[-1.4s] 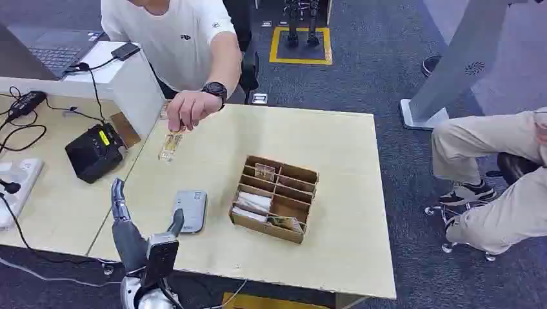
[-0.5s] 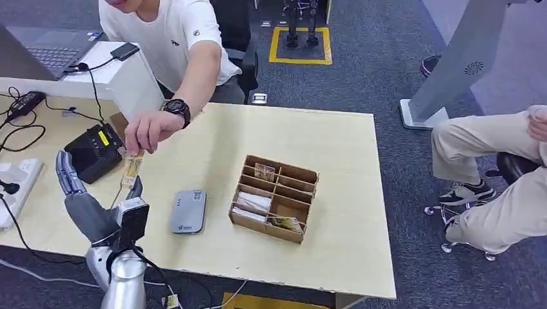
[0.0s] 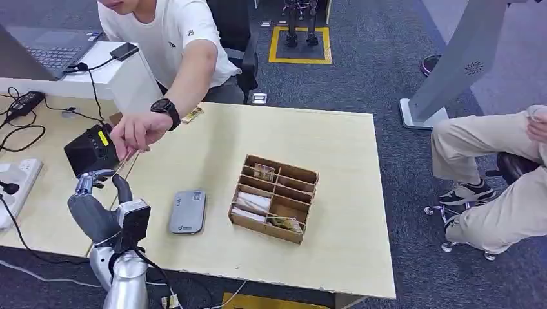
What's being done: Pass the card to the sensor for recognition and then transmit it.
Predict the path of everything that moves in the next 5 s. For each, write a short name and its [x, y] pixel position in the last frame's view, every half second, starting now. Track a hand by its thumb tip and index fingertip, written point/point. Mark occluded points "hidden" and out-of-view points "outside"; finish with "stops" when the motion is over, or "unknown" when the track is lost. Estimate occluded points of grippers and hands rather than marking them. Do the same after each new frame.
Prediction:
gold patterned card: [121, 166] [123, 171] [125, 176] [127, 181] hidden hidden hidden hidden hidden [216, 226] [203, 215]
gold patterned card: [251, 209] [252, 213] [252, 218] [253, 222] stops
smartphone: [539, 112] [537, 124] [534, 137] [532, 149] [523, 149] [515, 148] [508, 148] [508, 148] [508, 149] [516, 138] [532, 107]
robot hand: [115, 177]/[112, 172] [118, 179]/[113, 174] [122, 181]/[115, 177] [125, 184]/[116, 180] [149, 198]/[142, 193] [172, 212]/[168, 206] [193, 223]/[191, 217] [201, 226]/[200, 219] [210, 229]/[209, 222] [214, 229]/[212, 223] [201, 218]/[197, 211]
human hand with wristwatch on the right: [128, 151]/[122, 159] [158, 159]/[157, 167] [189, 166]/[192, 175] [219, 174]/[227, 183] [203, 148]/[206, 156] [186, 121]/[185, 128] [180, 108]/[176, 115] [213, 149]/[212, 156] [247, 189]/[249, 197] [261, 222]/[269, 230] [272, 230]/[280, 238]
bystander's hand: [531, 119]/[528, 125] [528, 131]/[526, 137] [526, 143]/[524, 149] [523, 154]/[521, 161] [514, 154]/[513, 160] [505, 153]/[505, 159] [497, 152]/[499, 158] [497, 152]/[500, 158] [497, 153]/[500, 159] [505, 142]/[507, 149] [522, 112]/[520, 119]

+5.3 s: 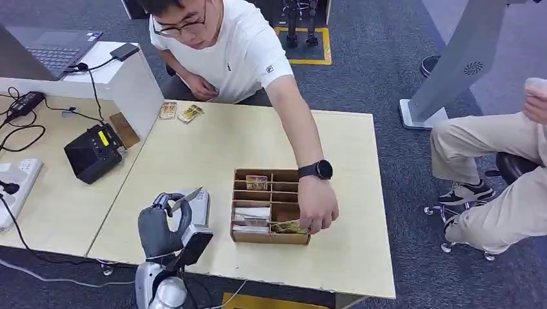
gold patterned card: [186, 199] [182, 172] [179, 145] [183, 141] [176, 123] [167, 109] stops
yellow-green card: [289, 227] [290, 231] [291, 235] [291, 235] [291, 235] [291, 235] [291, 235] [291, 235] [291, 238] stops
smartphone: [538, 85] [526, 79] [515, 72] hidden hidden hidden hidden hidden hidden hidden hidden
robot hand: [184, 202]/[179, 195] [181, 177]/[174, 171] [178, 152]/[169, 146] [183, 150]/[170, 140] [189, 157]/[154, 134] [208, 192]/[152, 144] [228, 217]/[192, 165] [245, 229]/[242, 188] [248, 231]/[262, 190] [244, 227]/[260, 185] [240, 224]/[256, 184]
human hand with wristwatch on the right: [302, 222]/[303, 229] [248, 170]/[253, 184] [195, 119]/[203, 139] [194, 120]/[198, 133] [180, 109]/[182, 117] [185, 107]/[185, 114] [209, 130]/[215, 137] [230, 157]/[245, 164] [239, 169]/[258, 174] [239, 173]/[257, 178] [239, 175]/[256, 181]
human hand on the left: [212, 89]/[215, 96] [214, 88]/[217, 95] [216, 87]/[219, 94] [207, 75]/[210, 82] [200, 66]/[203, 73] [198, 69]/[200, 77] [191, 79]/[192, 86] [181, 87]/[179, 95] [178, 90]/[175, 98] stops
bystander's hand: [529, 90]/[525, 98] [526, 79]/[512, 86] [523, 67]/[500, 74] outside outside outside outside outside outside outside outside

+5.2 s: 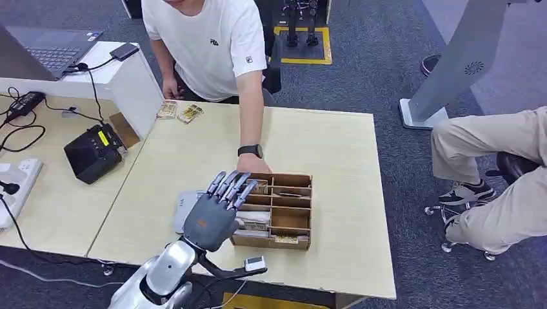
robot hand: [238, 224]/[255, 183] [236, 229]/[251, 190] [235, 231]/[250, 193] [233, 233]/[249, 197] [231, 240]/[246, 206] [230, 243]/[245, 209] [230, 247]/[247, 211] [236, 250]/[254, 218] [241, 253]/[261, 224] [247, 254]/[268, 226] [255, 251]/[276, 221]
human hand with wristwatch on the right: [239, 175]/[256, 181] [239, 175]/[256, 181] [238, 174]/[255, 180] [242, 175]/[257, 183] [255, 192]/[264, 213] [249, 207]/[259, 234] [254, 199]/[262, 205] [249, 192]/[261, 196] [245, 185]/[260, 186] [242, 180]/[259, 180] [243, 180]/[260, 181]

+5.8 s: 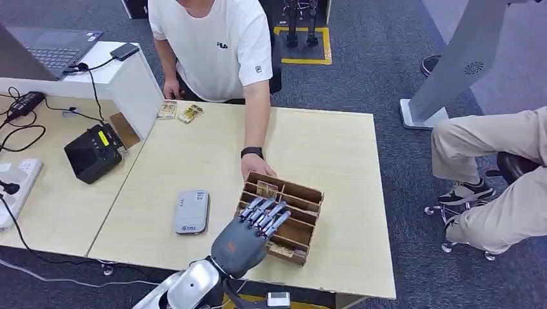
gold patterned card: hidden hidden hidden hidden hidden hidden hidden [261, 228] [262, 224] [255, 201] [209, 169]
wooden compartment organizer: [279, 218] [280, 218] [281, 219] [281, 219] [281, 219] [283, 218] [284, 218] [289, 219] [289, 217] [285, 209] [262, 193]
yellow-green card: [285, 251] [286, 252] [286, 252] [286, 252] [286, 252] [288, 252] [288, 252] [290, 254] [291, 252] [292, 240] [279, 218]
smartphone: hidden hidden hidden hidden hidden hidden hidden [542, 101] hidden hidden [533, 66]
robot hand: [267, 247]/[289, 213] [268, 244]/[288, 214] [267, 242]/[286, 205] [267, 241]/[286, 204] [268, 240]/[287, 204] [268, 239]/[284, 211] [267, 237]/[279, 212] [262, 232]/[269, 224] [261, 229]/[266, 222] [247, 210]/[245, 201] [202, 176]/[193, 172]
human hand with wristwatch on the right: [244, 179]/[261, 181] [247, 179]/[261, 181] [248, 180]/[263, 180] [249, 180]/[263, 179] [249, 180]/[263, 179] [250, 180]/[265, 178] [252, 180]/[266, 177] [257, 178]/[270, 174] [257, 178]/[270, 174] [252, 171]/[263, 170] [228, 151]/[235, 153]
bystander's hand: outside outside outside outside outside [544, 96]/[543, 102] [540, 96]/[536, 103] [537, 101]/[536, 108] [544, 90]/[541, 97] outside [536, 67]/[521, 68]

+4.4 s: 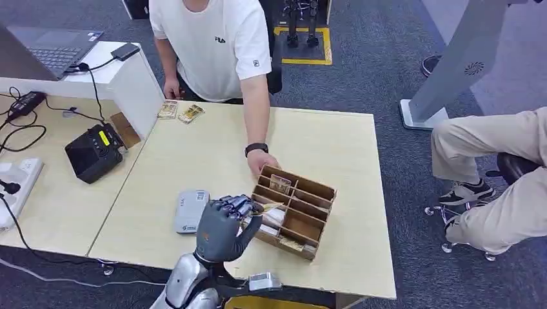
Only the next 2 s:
gold patterned card: [266, 208] [210, 173] [206, 154] [204, 133] [205, 117]
wooden compartment organizer: [291, 213] [262, 193] stops
yellow-green card: [295, 245] [279, 218] stops
smartphone: hidden [541, 63] [509, 73] [513, 75] [538, 72]
robot hand: [258, 218]/[258, 207] [203, 180]/[193, 177] [200, 160]/[191, 155] [207, 150]/[190, 139] [217, 155]/[191, 135]
human hand with wristwatch on the right: [257, 175]/[269, 173] [230, 155]/[238, 158] [220, 138]/[223, 142] [211, 121]/[214, 126] [207, 103]/[210, 109]
bystander's hand: outside [541, 69]/[531, 65] [517, 67]/[493, 77] [516, 75]/[497, 80] [536, 82]/[522, 79]

